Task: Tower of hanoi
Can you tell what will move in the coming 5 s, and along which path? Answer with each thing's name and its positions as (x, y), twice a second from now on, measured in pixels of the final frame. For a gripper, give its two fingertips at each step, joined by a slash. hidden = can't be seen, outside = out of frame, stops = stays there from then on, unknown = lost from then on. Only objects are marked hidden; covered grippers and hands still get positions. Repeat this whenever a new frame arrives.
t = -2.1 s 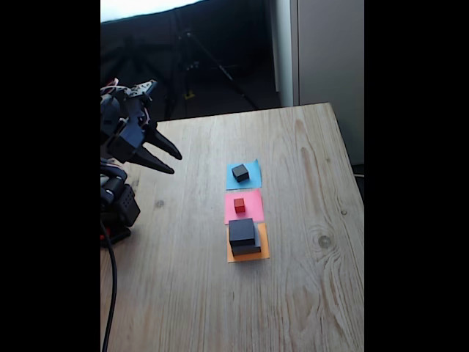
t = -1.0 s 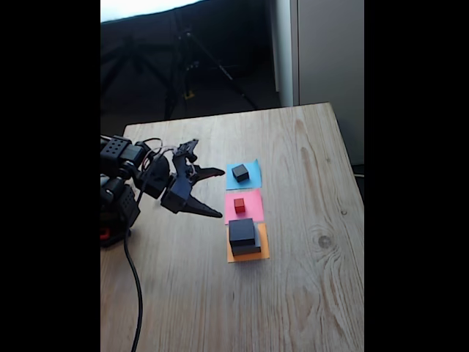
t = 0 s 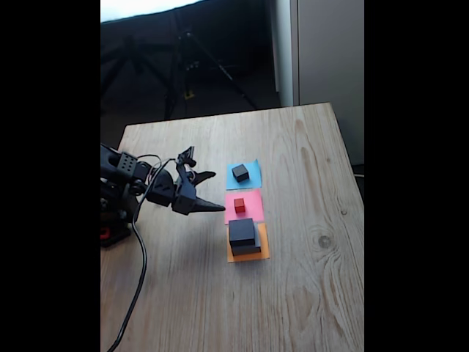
small red cube: (240, 205) (240, 205) (240, 205) (240, 205) (240, 205) (240, 205) (240, 205) (239, 205) (239, 204) (238, 201) (236, 195)
black robot gripper: (225, 209)/(215, 174) (230, 211)/(222, 179) (235, 212)/(227, 182) (242, 211)/(235, 184) (244, 211)/(238, 187) (246, 211)/(243, 192) (246, 210)/(244, 196) (245, 209)/(243, 197) (244, 208)/(242, 197) (243, 206)/(241, 195) (241, 200)/(239, 190)

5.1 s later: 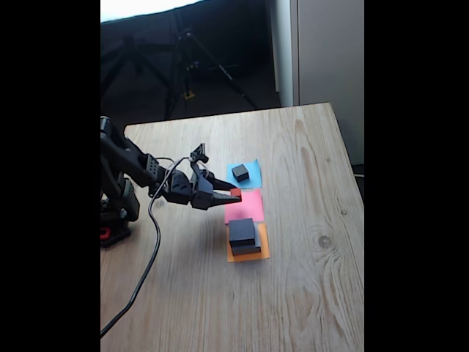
small red cube: (236, 194) (210, 153) (175, 107) (189, 126) (218, 160) (230, 163) (235, 165) (237, 166) stops
black robot gripper: (241, 199)/(239, 189) (216, 158)/(212, 148) (182, 111)/(179, 103) (196, 131)/(193, 125) (224, 164)/(221, 157) (237, 166)/(233, 158) (242, 168)/(238, 160) (243, 169)/(239, 161) stops

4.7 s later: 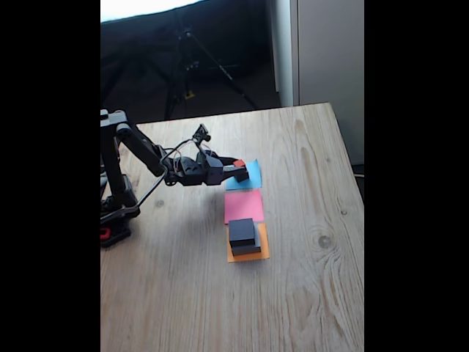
black robot gripper: (245, 170)/(241, 161) (246, 169)/(240, 159) (246, 165)/(239, 155) (246, 160)/(239, 151) (245, 153)/(239, 145) (233, 142)/(230, 137) (210, 140)/(209, 137) (193, 155)/(195, 150) (176, 171)/(181, 163) (178, 194)/(186, 176) (209, 227)/(218, 184)

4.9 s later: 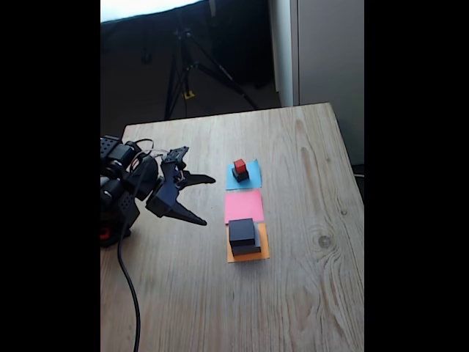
medium black square block: (242, 232) (242, 232) (242, 232) (242, 232) (242, 232) (242, 232) (242, 231) (242, 231) (240, 229) (240, 222) (241, 213)
black robot gripper: (207, 224)/(215, 181) (217, 240)/(226, 196) (222, 244)/(230, 201) (227, 245)/(233, 203) (235, 246)/(239, 205) (239, 246)/(243, 208) (239, 245)/(245, 213) (239, 244)/(245, 217) (237, 242)/(242, 217) (238, 235)/(242, 210) (240, 227)/(241, 201)

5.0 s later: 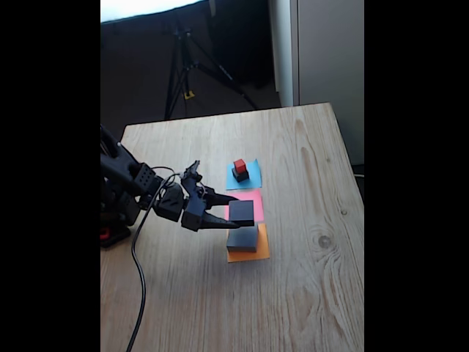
medium black square block: (241, 213) (232, 180) (185, 131) (196, 151) (212, 177) (226, 193) (234, 197) (236, 200) (239, 204) stops
black robot gripper: (240, 227)/(241, 201) (229, 193)/(230, 169) (183, 143)/(185, 120) (194, 163)/(195, 140) (211, 188)/(211, 166) (226, 204)/(226, 183) (234, 208)/(232, 188) (236, 211)/(234, 190) (239, 215)/(236, 194) (239, 214)/(236, 194) (240, 206)/(238, 185)

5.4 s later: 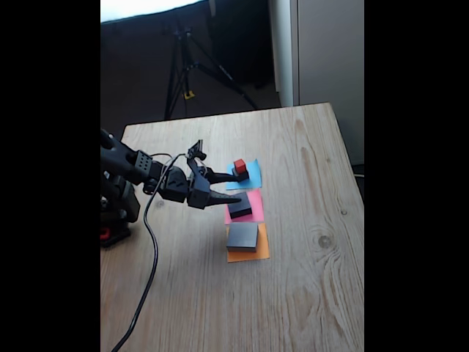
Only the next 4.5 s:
black robot gripper: (241, 199)/(239, 178) (226, 185)/(224, 180) (190, 140)/(188, 136) (184, 140)/(182, 134) (193, 152)/(190, 141) (214, 165)/(204, 143) (232, 169)/(214, 145) (235, 170)/(215, 147) (241, 172)/(220, 149) (246, 171)/(225, 149)

